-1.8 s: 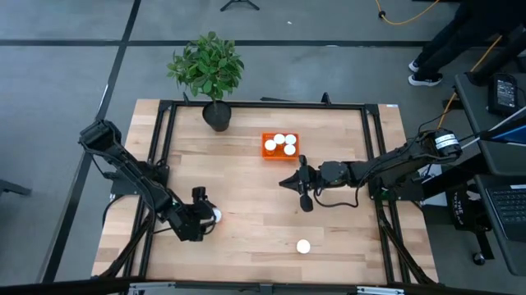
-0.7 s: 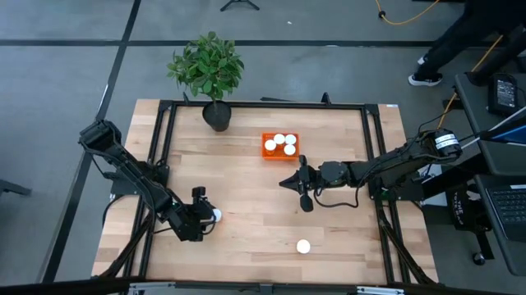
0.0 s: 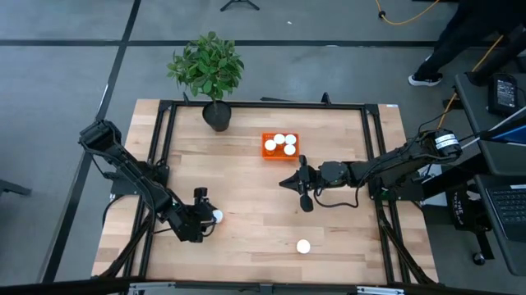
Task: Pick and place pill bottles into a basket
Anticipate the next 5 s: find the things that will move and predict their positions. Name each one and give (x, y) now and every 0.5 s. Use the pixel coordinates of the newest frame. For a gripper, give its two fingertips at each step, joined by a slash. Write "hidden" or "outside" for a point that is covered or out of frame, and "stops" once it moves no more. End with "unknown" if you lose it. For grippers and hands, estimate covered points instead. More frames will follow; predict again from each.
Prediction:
orange pill bottle with white cap: (217, 216) (228, 218) (245, 199) (261, 181) (268, 165) (273, 152) (275, 148) stops
robot's left gripper: (218, 210)/(217, 222) (229, 211)/(227, 223) (247, 196)/(246, 209) (260, 173)/(259, 185) (264, 155)/(264, 167) (274, 148)/(274, 159) (272, 142)/(274, 152) stops
robot's right gripper: (279, 186)/(279, 185) (279, 186)/(279, 185) (279, 182)/(279, 181) (278, 181)/(278, 180) (279, 165)/(280, 164) (281, 159)/(282, 158) stops

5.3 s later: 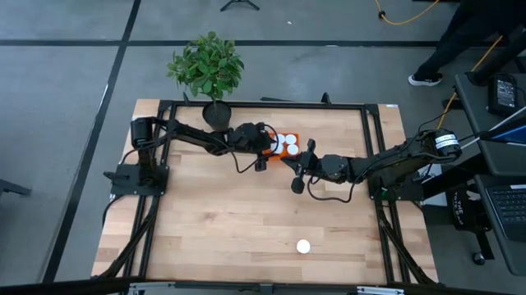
robot's left gripper: (278, 143)/(278, 154) (276, 144)/(277, 154) (277, 142)/(278, 154) (275, 140)/(275, 152) (258, 164)/(252, 176) (253, 181)/(249, 195) (249, 195)/(245, 209) (246, 202)/(242, 216) stops
robot's right gripper: (280, 159)/(281, 158) (280, 160)/(281, 159) (280, 160)/(281, 159) (281, 159)/(282, 158) (300, 171)/(300, 171) (317, 204)/(317, 204) (326, 229)/(326, 229) (324, 254)/(324, 252) (322, 255)/(322, 253) (320, 262)/(321, 249) (313, 259)/(317, 241)

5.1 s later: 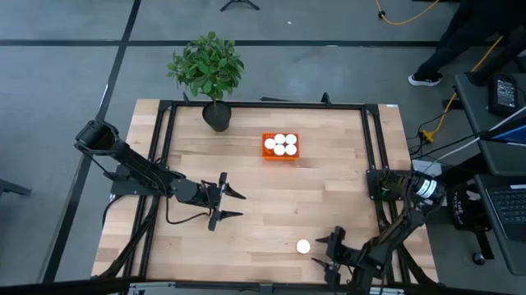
orange pill bottle with white cap: (303, 246) (303, 246) (303, 245) (303, 245) (304, 246) (304, 248) (299, 239) (285, 221) (278, 208) (275, 203) (275, 204)
robot's left gripper: (246, 199)/(244, 214) (246, 198)/(244, 213) (246, 198)/(244, 213) (246, 199)/(243, 213) (246, 199)/(243, 213) (246, 199)/(244, 213) (246, 199)/(244, 213) (248, 192)/(246, 207) (262, 189)/(260, 205) (272, 186)/(271, 204) (268, 192)/(266, 210)
robot's right gripper: (312, 258)/(316, 241) (306, 257)/(310, 239) (299, 254)/(303, 237) (297, 252)/(300, 237) (297, 251)/(300, 239) (297, 256)/(299, 244) (293, 248)/(293, 235) (279, 229)/(280, 217) (269, 215)/(269, 202) stops

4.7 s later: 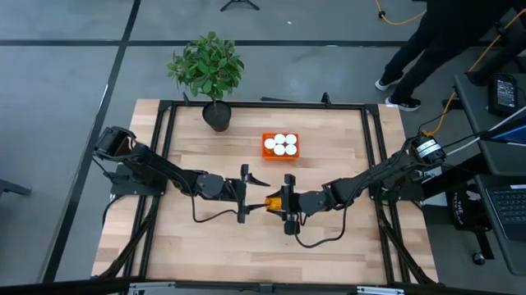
orange pill bottle with white cap: (275, 203) (276, 204) (293, 201) hidden hidden hidden hidden (308, 200) stops
robot's right gripper: (267, 211)/(267, 198) (270, 211)/(270, 199) (292, 205)/(294, 195) (304, 205)/(308, 196) (306, 207)/(309, 198) (305, 209)/(309, 196) (306, 206)/(310, 192) (307, 211)/(312, 197) (305, 208)/(310, 195) (302, 208)/(306, 195) (303, 207)/(306, 198)

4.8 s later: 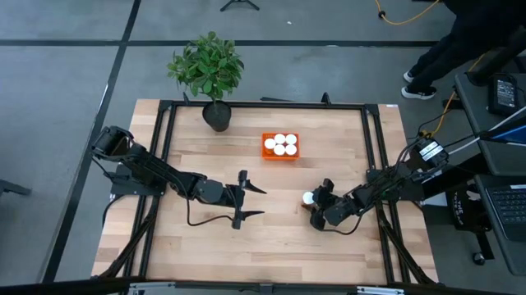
orange pill bottle with white cap: (309, 198) (300, 203) (291, 208) (282, 200) (280, 197) (281, 197) (281, 196) (280, 196) (279, 195) stops
robot's left gripper: (267, 193)/(265, 211) (267, 193)/(265, 211) (267, 194)/(265, 211) (267, 196)/(265, 213) (272, 189)/(271, 206) (280, 188)/(279, 205) (280, 186)/(280, 203) (280, 186)/(280, 203) (280, 189)/(280, 203) stops
robot's right gripper: (302, 208)/(306, 197) (301, 214)/(303, 205) (286, 217)/(287, 206) (276, 207)/(277, 195) (275, 205)/(275, 194) (275, 204)/(275, 193) (273, 204)/(274, 192) (272, 202)/(273, 190) (272, 202)/(272, 190) (272, 202)/(273, 190) (278, 203)/(278, 188)

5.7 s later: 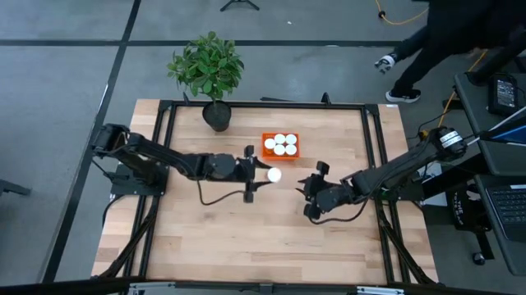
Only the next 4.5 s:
orange pill bottle with white cap: (274, 175) (271, 163) (268, 152) (268, 150) (271, 148) (273, 147) (273, 146) (272, 146) (271, 148) (269, 150)
robot's left gripper: (273, 169)/(274, 181) (270, 153)/(271, 163) (269, 149)/(270, 159) (269, 146)/(270, 155) (273, 148)/(275, 156) (273, 146)/(275, 154) stops

